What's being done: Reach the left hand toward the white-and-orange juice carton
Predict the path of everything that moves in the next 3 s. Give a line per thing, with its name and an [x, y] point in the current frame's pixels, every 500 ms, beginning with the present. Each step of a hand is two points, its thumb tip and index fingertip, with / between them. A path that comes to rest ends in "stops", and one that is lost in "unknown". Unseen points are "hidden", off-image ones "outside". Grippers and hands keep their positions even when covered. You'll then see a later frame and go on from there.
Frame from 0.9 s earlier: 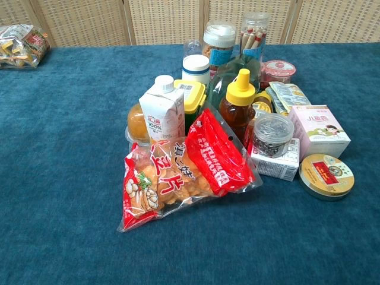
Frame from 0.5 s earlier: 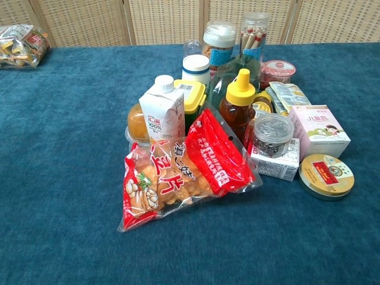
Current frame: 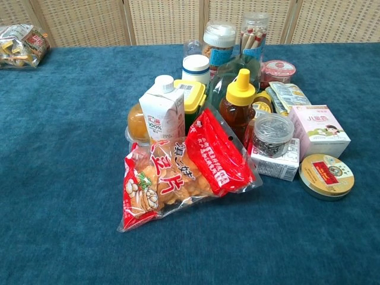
white-and-orange juice carton: [164, 117] [164, 117] [164, 117] [156, 114] [129, 74] [99, 28] [82, 2]
orange jelly cup: [145, 124] [145, 124] [145, 124] [141, 126] [138, 126] stops
left robot hand: outside [108, 120]/[134, 59] [144, 123]/[160, 74] [152, 114]/[154, 77] [119, 67]/[116, 33] [95, 34]/[89, 1] outside

